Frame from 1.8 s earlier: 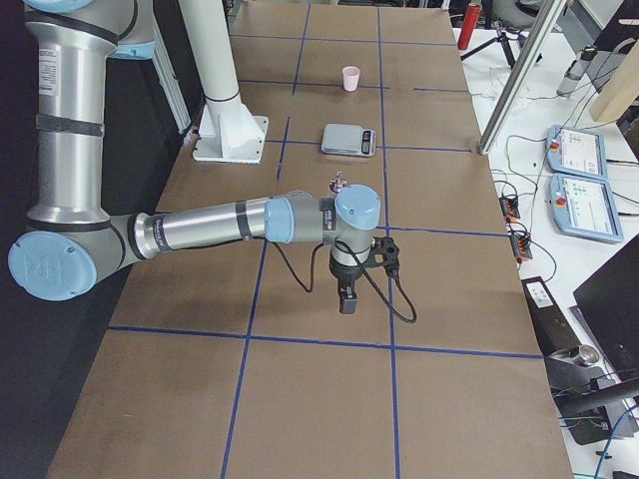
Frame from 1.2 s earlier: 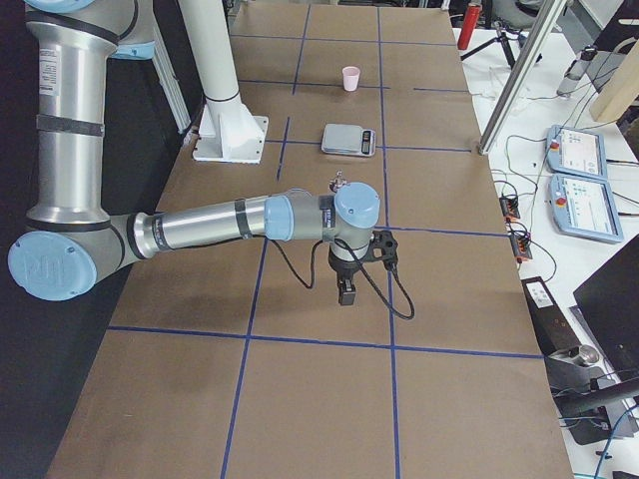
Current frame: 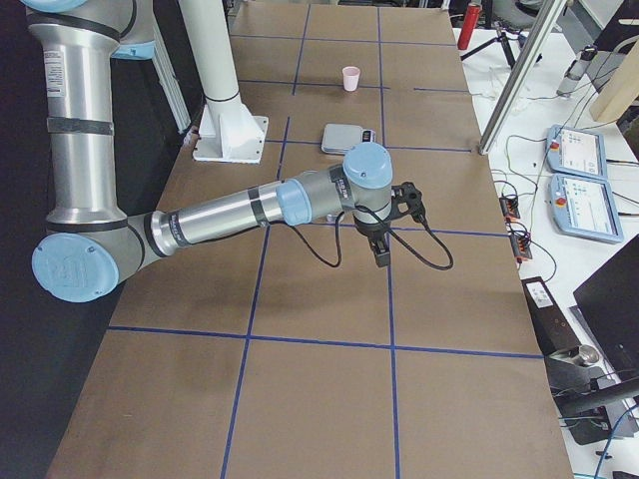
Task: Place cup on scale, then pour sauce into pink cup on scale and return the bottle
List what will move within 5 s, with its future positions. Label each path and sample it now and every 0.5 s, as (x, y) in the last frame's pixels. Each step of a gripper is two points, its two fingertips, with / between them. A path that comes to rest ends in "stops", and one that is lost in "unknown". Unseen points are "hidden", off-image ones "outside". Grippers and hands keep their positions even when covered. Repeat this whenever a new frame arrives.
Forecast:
pink cup: (350, 79) (350, 79) (350, 79) (350, 79) (350, 79) (350, 79) (350, 79) (350, 79) (352, 89) (356, 107) (355, 119)
left gripper: outside outside (366, 23)/(367, 20) (364, 32)/(365, 29) (361, 50)/(361, 46) (357, 66)/(357, 62) (354, 68)/(354, 64) (351, 71)/(351, 67) (351, 82)/(351, 78) (355, 99)/(355, 95) (355, 112)/(355, 108)

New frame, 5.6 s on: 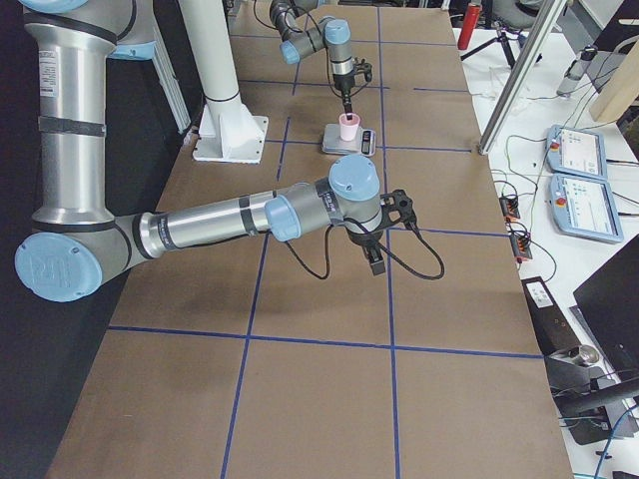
right gripper: (379, 274)/(379, 270) (362, 235)/(363, 232) (344, 196)/(347, 193) (327, 156)/(331, 154) (311, 157)/(314, 143) (303, 165)/(305, 143) (310, 187)/(308, 165) (318, 203)/(315, 180) (329, 208)/(326, 185) (337, 208)/(334, 186) (341, 208)/(338, 187)

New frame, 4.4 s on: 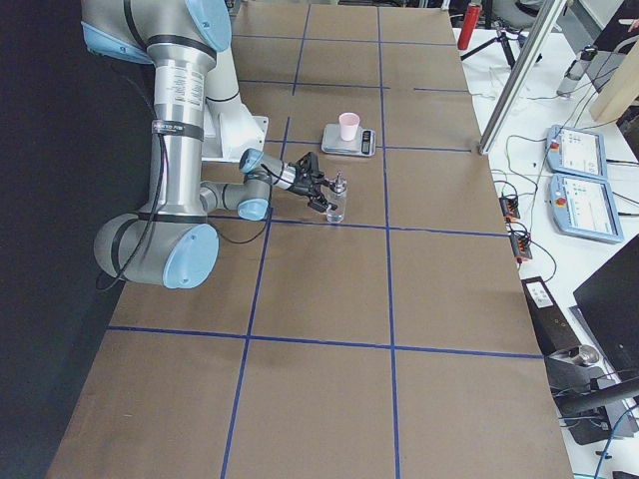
clear glass sauce bottle: (336, 201) (336, 201) (338, 199) (345, 193) (354, 177) (358, 172) (363, 155) (366, 142) (365, 139) (365, 135) (366, 131)
right gripper: (336, 209)/(333, 186) (340, 208)/(337, 187) (344, 205)/(341, 187) (351, 196)/(348, 181) (362, 178)/(359, 164) (367, 172)/(363, 158) (369, 151)/(370, 141) (367, 136)/(374, 127) (364, 134)/(371, 124) (363, 131)/(370, 121) (363, 129)/(370, 117)

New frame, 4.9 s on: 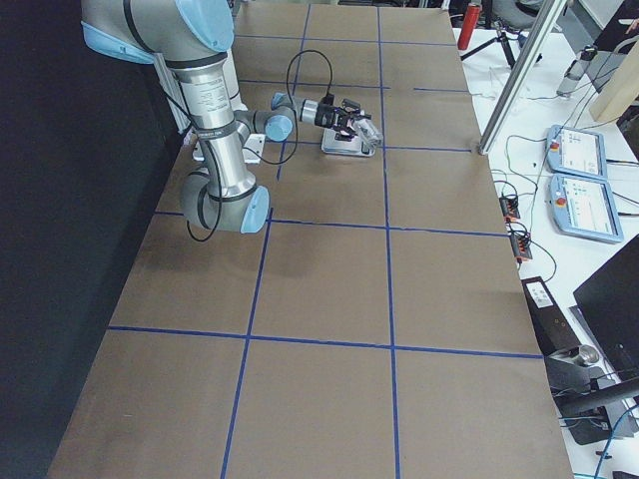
clear glass sauce bottle: (366, 131) (366, 130) (366, 130) (366, 130) (366, 130) (366, 130) (366, 131) (365, 133) (364, 135) (359, 134) (354, 136)
right gripper: (363, 129)/(370, 117) (363, 128)/(370, 116) (363, 128)/(370, 116) (363, 128)/(370, 116) (363, 128)/(370, 116) (363, 128)/(370, 116) (363, 128)/(371, 117) (363, 128)/(371, 118) (363, 129)/(371, 119) (359, 130)/(364, 120) (355, 135)/(358, 124)

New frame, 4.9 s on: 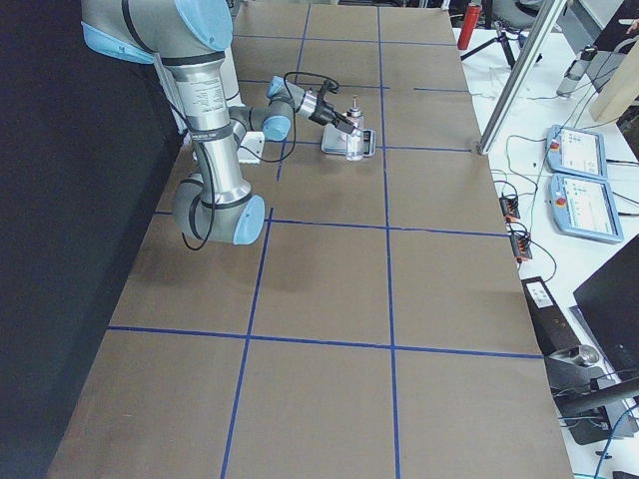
clear glass sauce bottle: (354, 134) (350, 150) (346, 167) (346, 178) (345, 190) (344, 195) stops
right gripper: (355, 132)/(358, 122) (353, 151)/(355, 139) (350, 170)/(351, 157) (350, 182)/(350, 168) (349, 195)/(348, 180) (348, 200)/(347, 185) (348, 201)/(347, 186) (348, 201)/(347, 186) (347, 203)/(347, 186) (345, 206)/(345, 184) (333, 209)/(332, 187)

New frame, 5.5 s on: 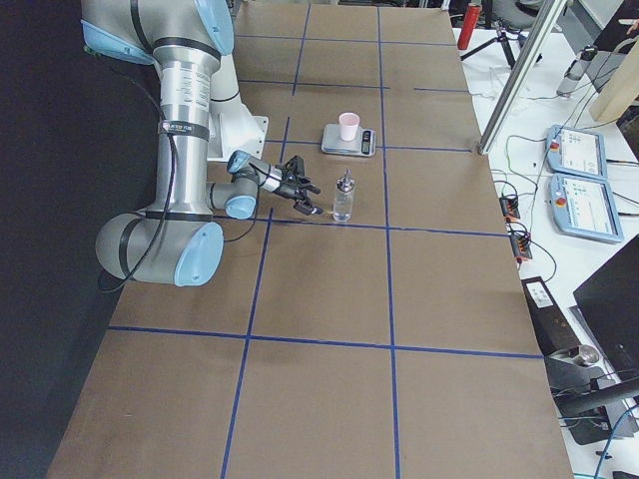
right gripper: (321, 213)/(319, 191) (313, 223)/(309, 201) (333, 274)/(334, 260) (355, 307)/(358, 299) (377, 321)/(379, 315) (395, 334)/(395, 330) (369, 348)/(369, 344) (347, 358)/(347, 354) (350, 352)/(350, 348) stops

